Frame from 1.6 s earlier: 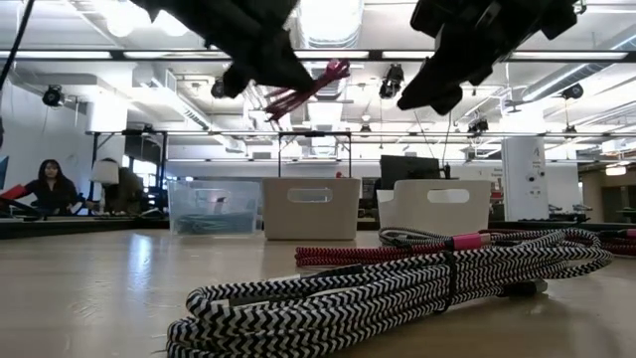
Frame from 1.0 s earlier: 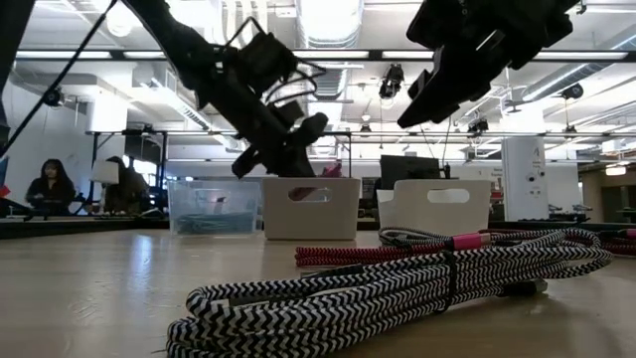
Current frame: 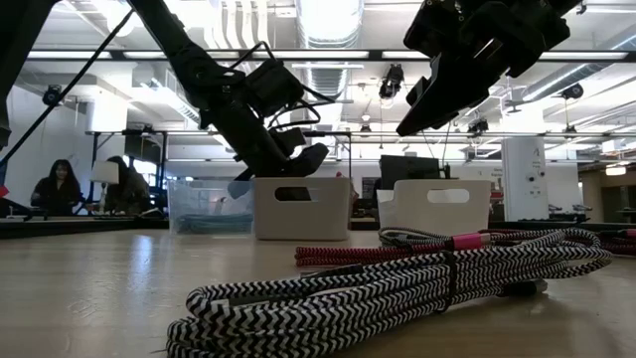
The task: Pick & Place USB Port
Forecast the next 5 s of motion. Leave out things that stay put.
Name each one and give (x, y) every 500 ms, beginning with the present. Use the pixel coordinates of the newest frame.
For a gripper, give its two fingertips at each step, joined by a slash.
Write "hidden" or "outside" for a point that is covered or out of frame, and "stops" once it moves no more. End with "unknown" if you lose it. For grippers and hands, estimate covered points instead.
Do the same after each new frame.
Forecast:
red braided cable bundle: (409, 252) (409, 252) (409, 252) (409, 252) (409, 252) (409, 252) (390, 214) (351, 142) (320, 131) (310, 170) (307, 193)
robot's left gripper: (300, 210)/(306, 209) (310, 173)/(317, 172) (291, 108)/(296, 105) (284, 91)/(289, 88) (284, 92)/(288, 90) (281, 98)/(284, 97) (275, 109)/(278, 108) (274, 108)/(277, 107) (265, 86)/(268, 85) (257, 88)/(260, 87) (256, 92)/(259, 91)
robot's right gripper: (404, 129)/(400, 133) (385, 120)/(382, 124) (401, 177)/(396, 182) (414, 187)/(399, 196) (406, 237)/(398, 240) (422, 274)/(415, 273) (385, 216)/(384, 216) (344, 134)/(345, 134) (321, 134)/(322, 134) (305, 170)/(306, 170) (307, 205)/(308, 205)

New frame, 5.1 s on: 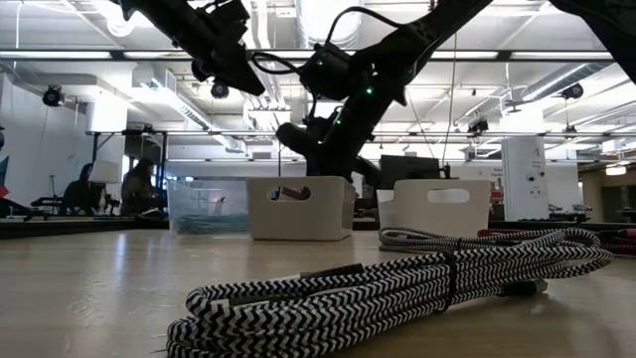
red braided cable bundle: (562, 242) (562, 242) (562, 242) (562, 242) (562, 242) (563, 241) (479, 194) (388, 124) (326, 100) (314, 100) (315, 104)
robot's left gripper: (256, 92)/(259, 91) (256, 92)/(259, 91) (253, 97)/(256, 96) (250, 107)/(253, 107) (248, 125)/(250, 123) (250, 128)/(253, 126) (251, 128)/(253, 126) (265, 113)/(266, 108) (266, 98)/(265, 92) (300, 124)/(301, 112) (309, 121)/(309, 104)
robot's right gripper: (306, 202)/(309, 203) (302, 186)/(311, 189) (345, 143)/(351, 147) (435, 154)/(442, 158) (526, 215)/(533, 215) (532, 248)/(538, 248) (454, 200)/(455, 200) (354, 107)/(354, 107) (314, 82)/(314, 83) (303, 87)/(303, 88) (306, 89)/(306, 90)

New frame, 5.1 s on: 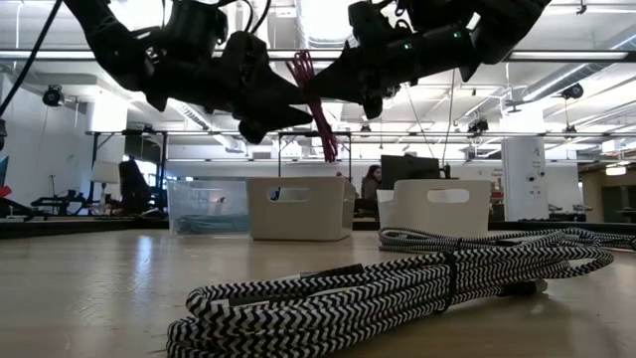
red braided cable bundle: (315, 104) (313, 100) (314, 108) (311, 119) (302, 126) (320, 173) hidden hidden hidden hidden hidden
robot's left gripper: (310, 119)/(311, 102) (316, 109)/(317, 98) (317, 117)/(318, 116) (313, 128)/(313, 127) (302, 134)/(302, 133) (316, 184)/(317, 184) (312, 211)/(315, 209) (313, 203)/(318, 201) (311, 128)/(313, 124) (292, 123)/(294, 120) (295, 126)/(294, 122)
robot's right gripper: (306, 88)/(306, 89) (304, 82)/(304, 83) (306, 92)/(307, 95) (312, 94)/(316, 102) (337, 115)/(343, 123) (337, 114)/(343, 122) (338, 116)/(344, 124) (341, 117)/(346, 127) (378, 136)/(383, 148) (402, 161)/(408, 172) (415, 206)/(422, 212)

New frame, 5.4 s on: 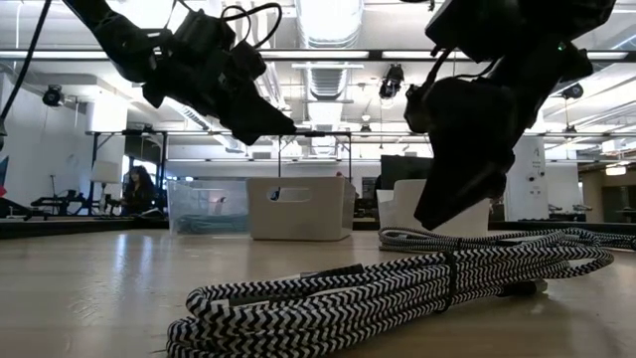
black-and-white braided cable bundle: (474, 242) (474, 240) (462, 198) (446, 146) (434, 116) (432, 173) (433, 199) hidden hidden hidden hidden
robot's right gripper: (418, 221)/(425, 228) (416, 246)/(422, 250) (413, 217)/(413, 217) (406, 85)/(406, 85) (419, 104)/(419, 104) (417, 159)/(417, 159) (410, 194)/(410, 194) (406, 198)/(406, 198) (408, 198)/(408, 198) stops

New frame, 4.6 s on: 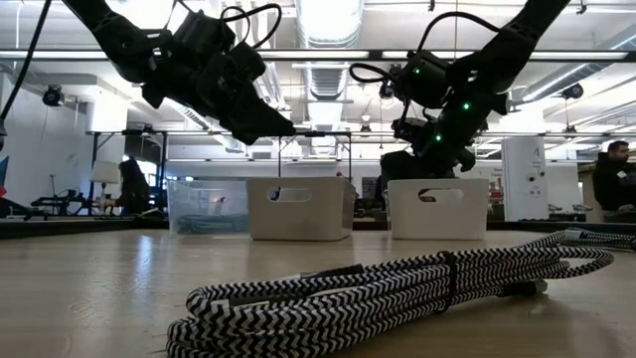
robot's right gripper: (406, 198)/(406, 198) (410, 195)/(410, 195) (401, 193)/(401, 193) (400, 192)/(400, 192) (398, 194)/(399, 194) (406, 196)/(406, 196) (406, 201)/(411, 200) (396, 159)/(402, 160) (483, 157)/(491, 160) (560, 210)/(571, 209) (622, 246)/(634, 244)

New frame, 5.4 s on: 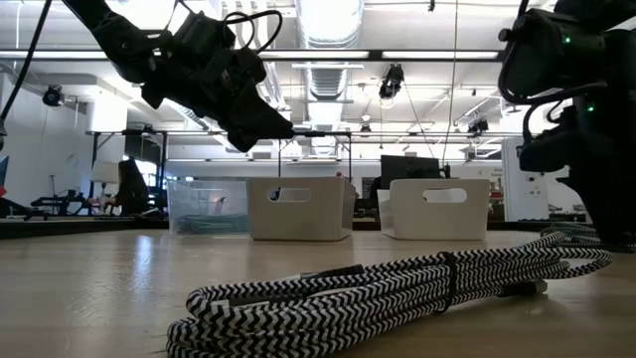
black-and-white braided cable bundle: (608, 238) (550, 196) (458, 154) hidden hidden hidden hidden hidden hidden hidden hidden
robot's right gripper: (626, 258)/(634, 257) (512, 194)/(513, 194) (428, 132)/(429, 132) (415, 172)/(417, 172) (418, 211)/(419, 211) (416, 210)/(420, 210) (392, 191)/(402, 192) (353, 126)/(357, 131) (408, 133)/(402, 143) (480, 225)/(454, 234) (505, 248)/(456, 259)

